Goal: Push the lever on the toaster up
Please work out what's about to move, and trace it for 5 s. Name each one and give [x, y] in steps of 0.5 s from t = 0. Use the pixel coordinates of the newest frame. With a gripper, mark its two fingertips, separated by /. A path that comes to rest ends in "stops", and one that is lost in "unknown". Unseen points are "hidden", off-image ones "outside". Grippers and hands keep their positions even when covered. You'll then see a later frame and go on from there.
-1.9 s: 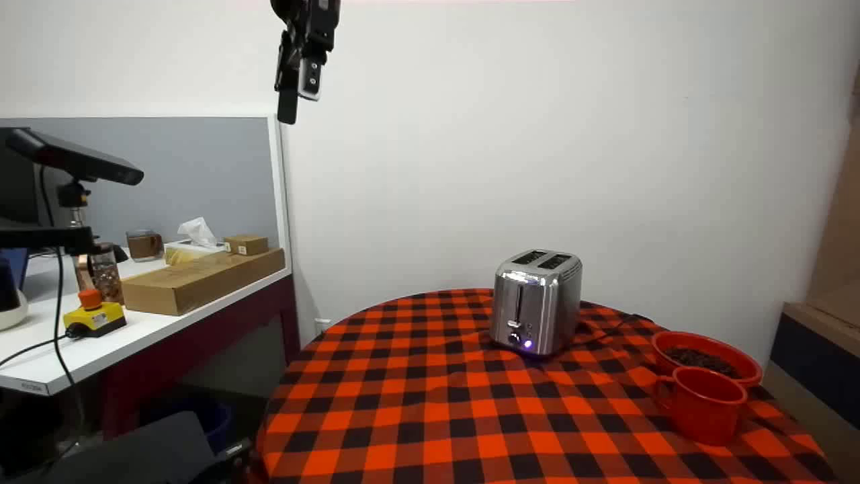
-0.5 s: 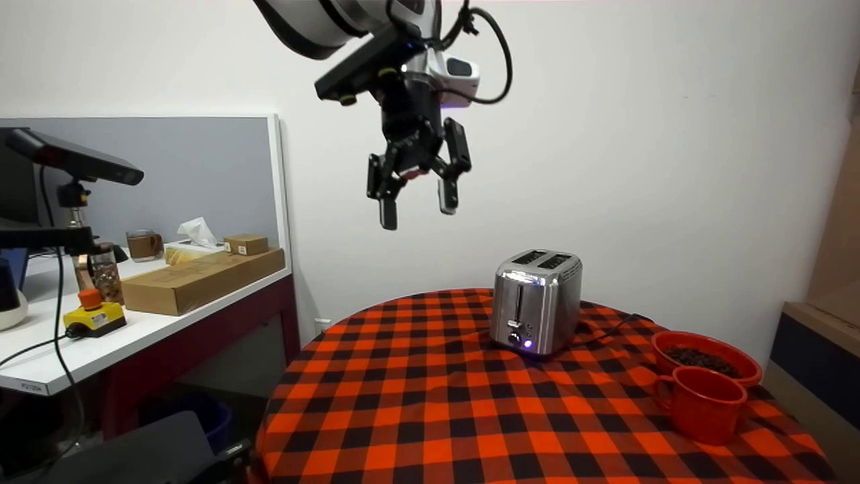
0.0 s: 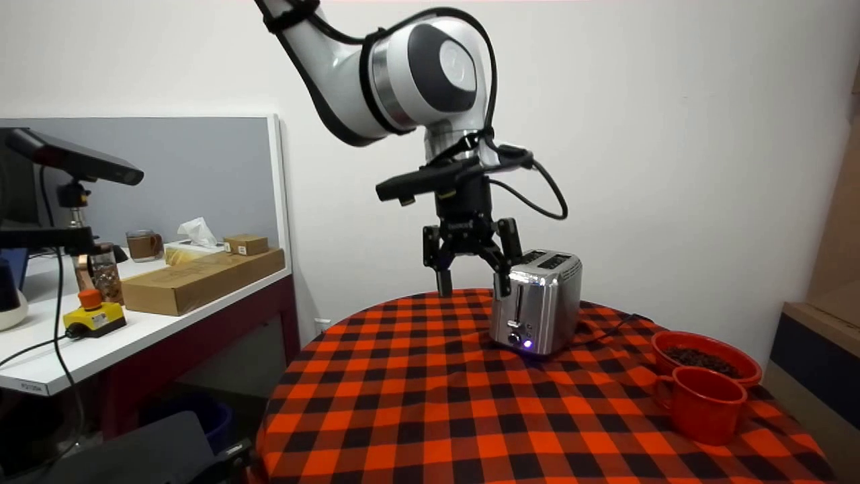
gripper: [502, 299]/[450, 296] [527, 338]/[475, 336] [544, 352]/[489, 353] [558, 358]/[502, 365] [565, 357]/[510, 365] [555, 359]/[499, 368] [538, 361]/[486, 367] [542, 363]/[491, 368] [545, 362]/[494, 367] [525, 373]/[479, 375] [535, 392]/[488, 389]

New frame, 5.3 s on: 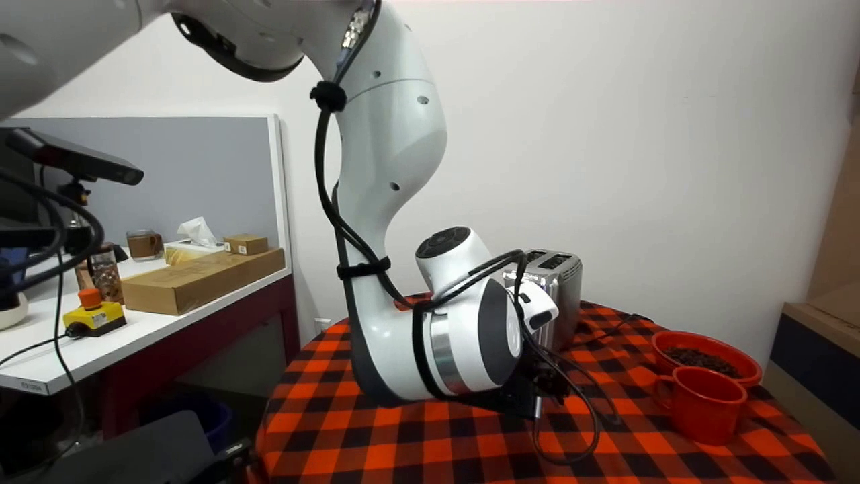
gripper: [552, 400]/[502, 391] [555, 396]/[508, 379] [558, 366]/[512, 352] [560, 353]/[516, 341] [569, 351]/[525, 340] [564, 351]/[521, 341] [565, 361]/[522, 350] [570, 361]/[528, 349] [564, 365]/[523, 352] [556, 378]/[513, 365] [553, 350]/[507, 343]

